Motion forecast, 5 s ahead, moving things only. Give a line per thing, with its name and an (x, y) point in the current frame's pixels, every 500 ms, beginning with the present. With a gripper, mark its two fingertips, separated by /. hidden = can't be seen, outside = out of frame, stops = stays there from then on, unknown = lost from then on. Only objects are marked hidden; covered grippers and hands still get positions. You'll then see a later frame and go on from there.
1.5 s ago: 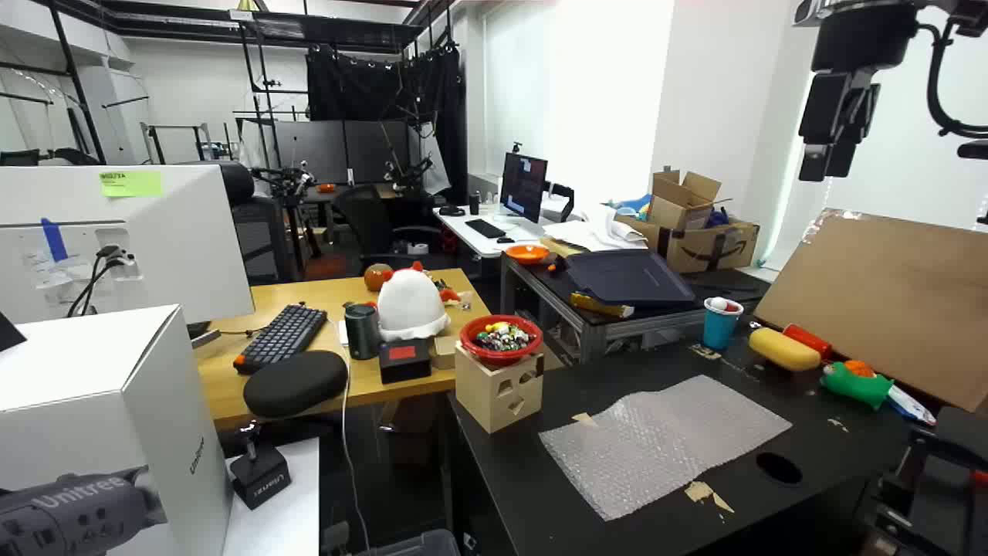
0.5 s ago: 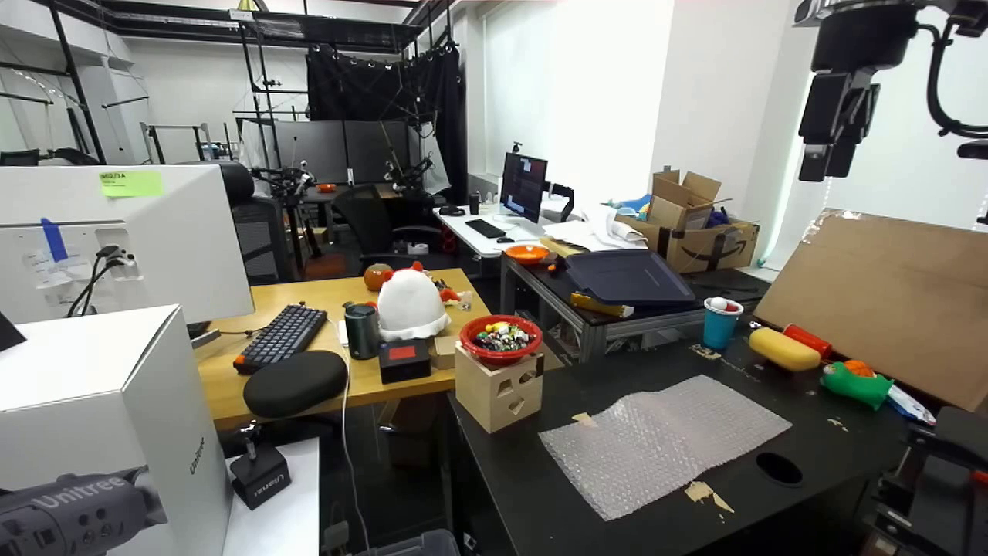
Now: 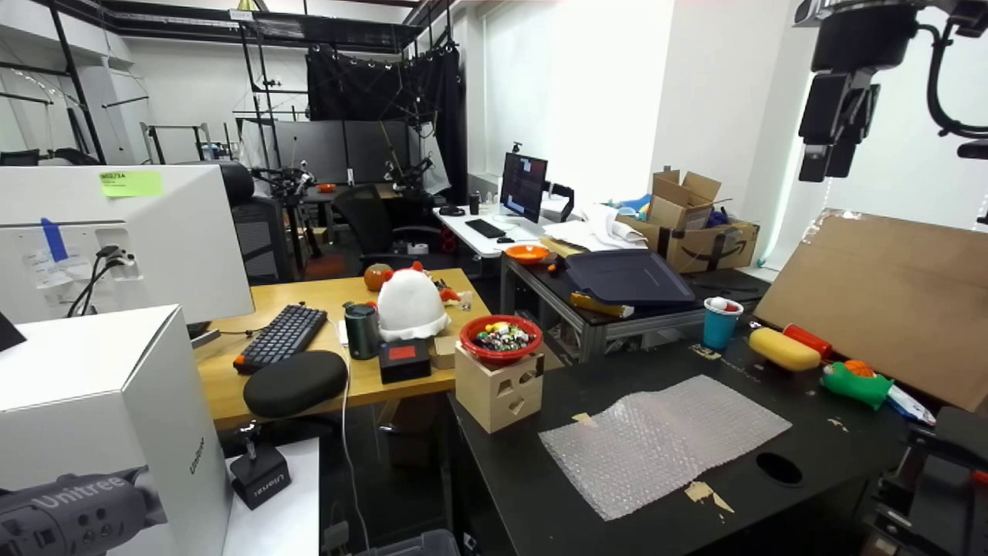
gripper: (831, 177)/(809, 181) (808, 209)/(785, 216) (776, 259)/(746, 268) (777, 302)/(738, 307) (737, 327)/(692, 328) (726, 332)/(680, 333) (748, 363)/(702, 367) (761, 393)/(721, 398) (778, 393)/(741, 399) (754, 367)/(726, 377) (733, 375)/(710, 385)

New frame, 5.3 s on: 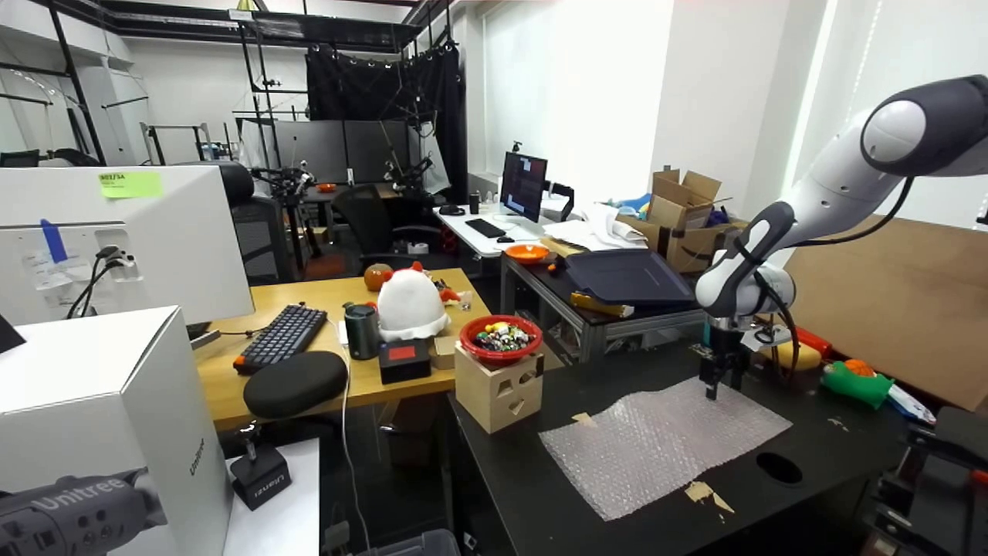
bubble wrap sheet: (659, 440) (662, 441) (664, 443) (667, 444) (668, 445) (675, 438) (672, 434) (666, 432) (646, 438) (618, 449) (634, 442)
gripper: (734, 388)/(713, 397) (739, 392)/(717, 400) (746, 406)/(722, 410) (737, 419)/(725, 418) (735, 412)/(735, 412) (742, 388)/(742, 388) (733, 367)/(733, 367) (707, 358)/(707, 358) (677, 358)/(677, 358) (648, 364)/(648, 364) (670, 361)/(670, 361)

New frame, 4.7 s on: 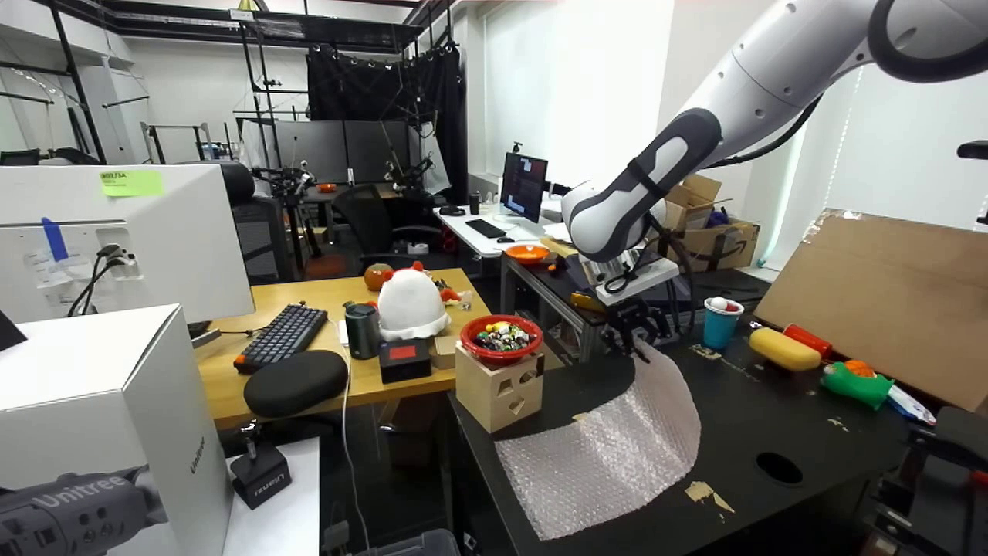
bubble wrap sheet: (608, 453) (646, 436) (685, 420) (706, 406) (692, 398) (679, 400) (668, 403) (668, 406) stops
gripper: (646, 365)/(646, 365) (690, 360)/(690, 360) (751, 354)/(751, 354) (765, 344)/(765, 344) (711, 317)/(711, 317) (663, 327)/(663, 327) (628, 343)/(628, 343) (615, 370)/(615, 370) (622, 406)/(622, 406) (629, 416)/(629, 416) (628, 405)/(628, 405)

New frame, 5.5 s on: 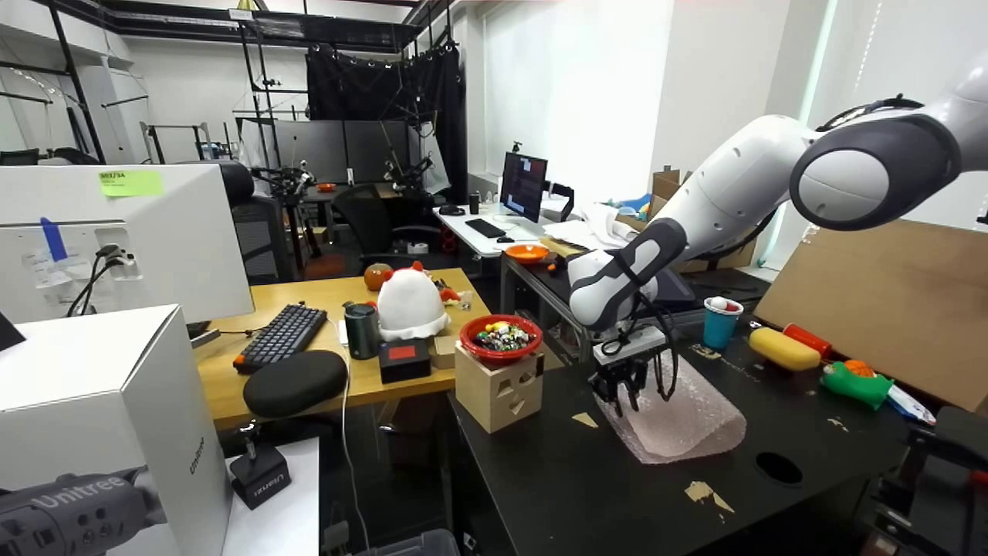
gripper: (634, 409)/(619, 415) (638, 397)/(605, 409) (633, 361)/(597, 372) (678, 353)/(636, 358) (701, 361)/(657, 354) (692, 350)/(649, 333) (688, 364)/(655, 341) (707, 373)/(678, 350) (718, 374)/(687, 352) stops

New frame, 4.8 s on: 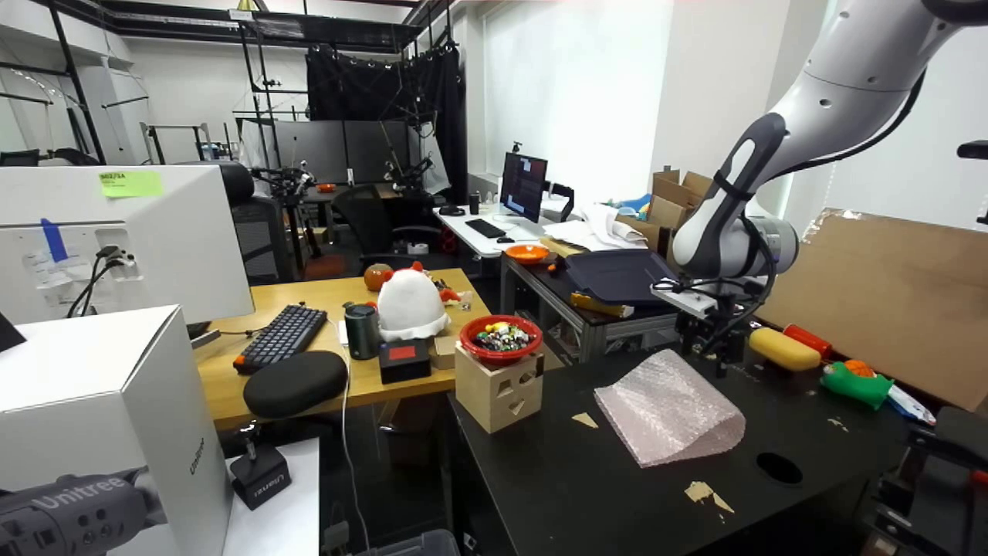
gripper: (719, 376)/(687, 355) (715, 383)/(684, 362) (708, 394)/(676, 374) (703, 412)/(671, 392) (700, 425)/(669, 404) (689, 442)/(663, 418) (687, 440)/(661, 417) (694, 432)/(663, 411) (705, 413)/(671, 393) (728, 405)/(693, 385) (740, 411)/(707, 389)

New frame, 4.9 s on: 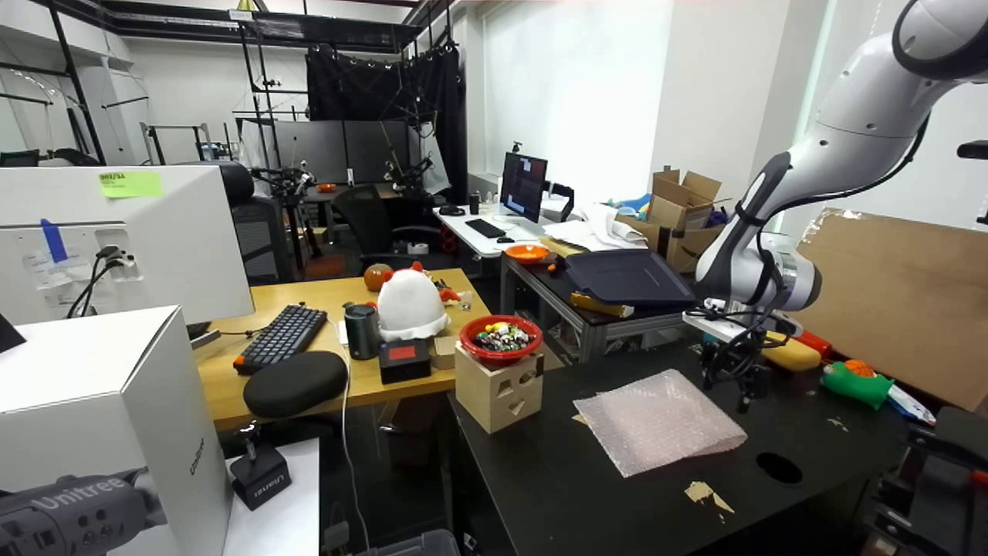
gripper: (741, 411)/(709, 389) (736, 402)/(697, 378) (720, 384)/(675, 367) (710, 366)/(664, 362) (680, 355)/(641, 364) (655, 347)/(620, 360) (665, 367)/(629, 377) (687, 372)/(650, 380) (721, 386)/(681, 391) (717, 396)/(681, 396) (708, 399)/(676, 399)

